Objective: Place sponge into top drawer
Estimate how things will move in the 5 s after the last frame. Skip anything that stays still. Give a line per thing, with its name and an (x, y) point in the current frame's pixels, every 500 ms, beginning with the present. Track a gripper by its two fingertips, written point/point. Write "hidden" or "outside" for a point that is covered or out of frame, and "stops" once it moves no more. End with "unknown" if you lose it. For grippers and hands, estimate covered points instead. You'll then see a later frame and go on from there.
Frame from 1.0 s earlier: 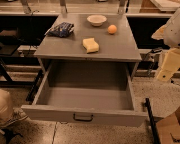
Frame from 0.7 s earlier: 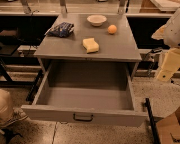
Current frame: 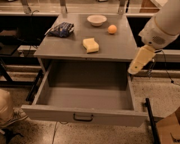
yellow sponge: (91, 45) (91, 45) (91, 45) (91, 45) (91, 45) (91, 45) (91, 45) (91, 45) (91, 45) (93, 45) (99, 44)
robot gripper with yellow fingers: (131, 72)/(141, 38) (119, 65)/(136, 39) (117, 62)/(136, 38) (104, 55)/(123, 34) (92, 48)/(111, 31) (84, 47)/(104, 32) (79, 46)/(101, 33) (79, 47)/(101, 37) (81, 50)/(100, 41) (87, 49)/(98, 43) (93, 48)/(103, 42)

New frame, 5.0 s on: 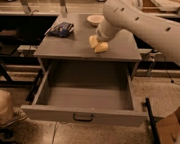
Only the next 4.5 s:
yellow sponge: (99, 44) (107, 51) (104, 52) (101, 66) (97, 80) (92, 90) (84, 90) (78, 90) (78, 91) (78, 91)
robot gripper with yellow fingers: (93, 48)/(103, 42) (101, 55)/(110, 49) (98, 57)/(107, 50) (96, 71)/(104, 64) (93, 86)/(100, 78) (88, 95)/(95, 87) (81, 95)/(88, 87) (75, 95)/(82, 87) (70, 97)/(83, 84) (80, 91)/(95, 78)

